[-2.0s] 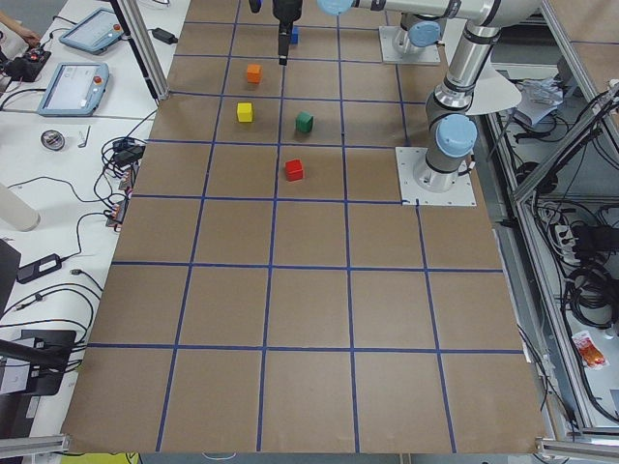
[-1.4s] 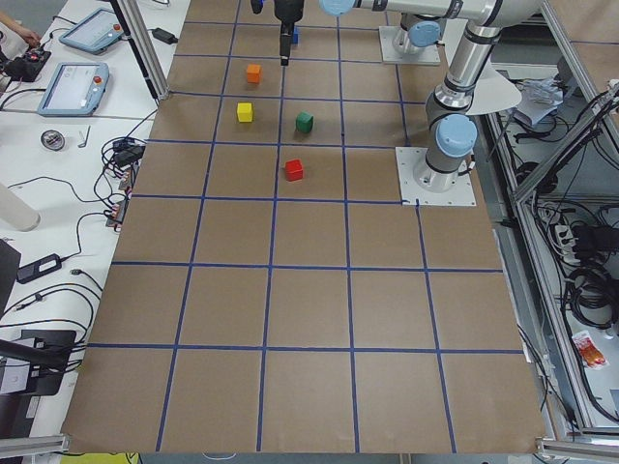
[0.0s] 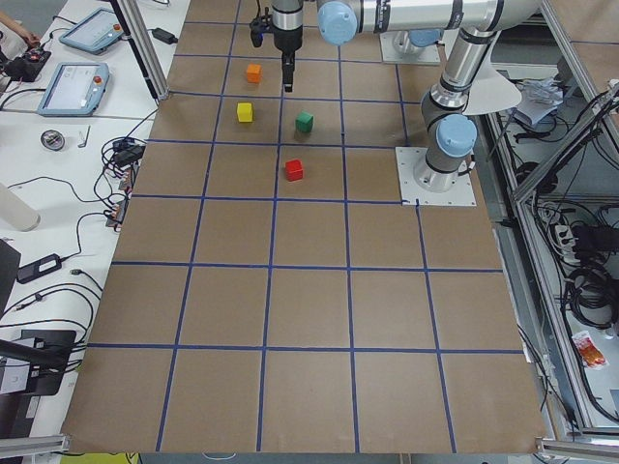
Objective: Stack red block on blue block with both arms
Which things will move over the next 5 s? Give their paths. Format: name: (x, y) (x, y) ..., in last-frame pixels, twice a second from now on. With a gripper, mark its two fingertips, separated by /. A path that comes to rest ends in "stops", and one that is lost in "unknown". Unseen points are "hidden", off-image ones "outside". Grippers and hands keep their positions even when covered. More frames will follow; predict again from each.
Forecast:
red block: (294, 170) (294, 170) (294, 170) (291, 168) (287, 163) (284, 131) (280, 99) (280, 87) stops
robot's left gripper: (288, 91)/(289, 72) (289, 142)/(287, 122) (295, 168)/(293, 149) (296, 174)/(294, 161) (290, 169)/(289, 157) (277, 118)/(279, 107) (279, 87)/(281, 77) (283, 92)/(285, 83) (283, 97)/(286, 87) (277, 88)/(282, 71) (274, 82)/(278, 64)

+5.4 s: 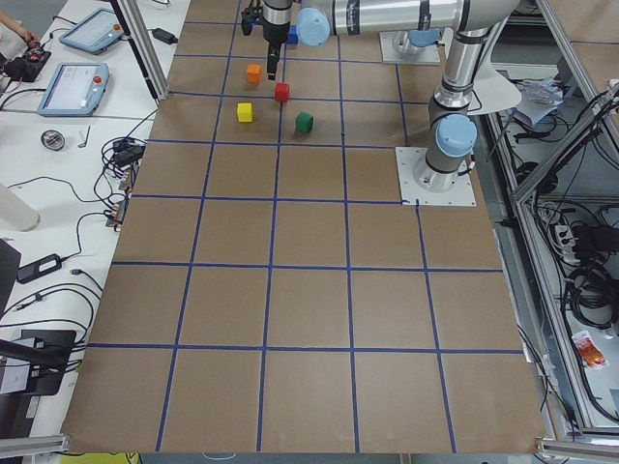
red block: (281, 92) (281, 92) (281, 92) (281, 92) (281, 92) (281, 92) (281, 92) (281, 92) (281, 92) (282, 85) (285, 58)
robot's left gripper: (274, 78)/(277, 59) (277, 64)/(279, 45) stops
robot's right gripper: outside (287, 9)/outside (283, 23)/(287, 9) (279, 43)/(282, 30) (277, 57)/(280, 44) (275, 74)/(279, 61) (277, 89)/(280, 76) (280, 98)/(283, 85) (281, 98)/(284, 91) (282, 90)/(284, 82) (285, 58)/(286, 50)

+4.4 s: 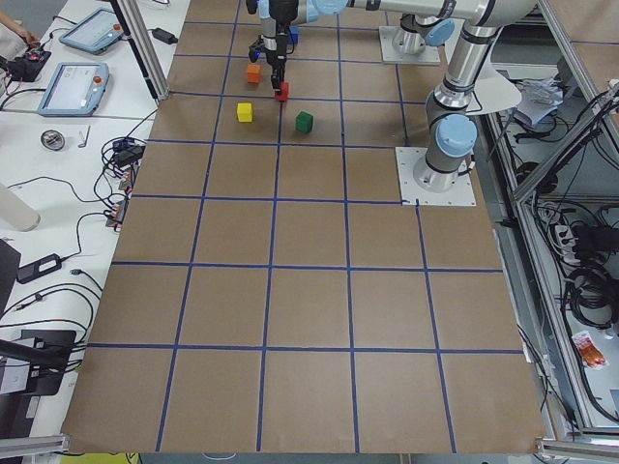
red block: (281, 92) (284, 65) (287, 39) (290, 20) (291, 16) (291, 18) (291, 20) (292, 22) stops
robot's right gripper: (281, 94)/(284, 87) (284, 68)/(285, 61) (287, 32)/(289, 25) (292, 22)/(293, 14) (292, 13)/(292, 6) (293, 19)/(292, 12) (293, 23)/(293, 16) (295, 26)/(294, 20) stops

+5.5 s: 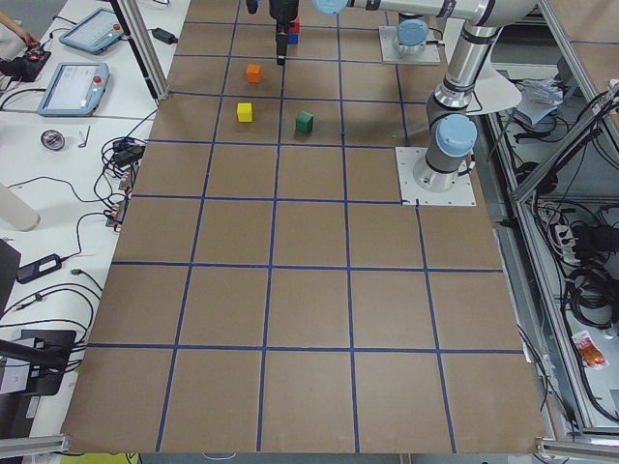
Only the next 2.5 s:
robot's right gripper: (295, 29)/(294, 18) (290, 16)/(290, 5) outside outside outside outside

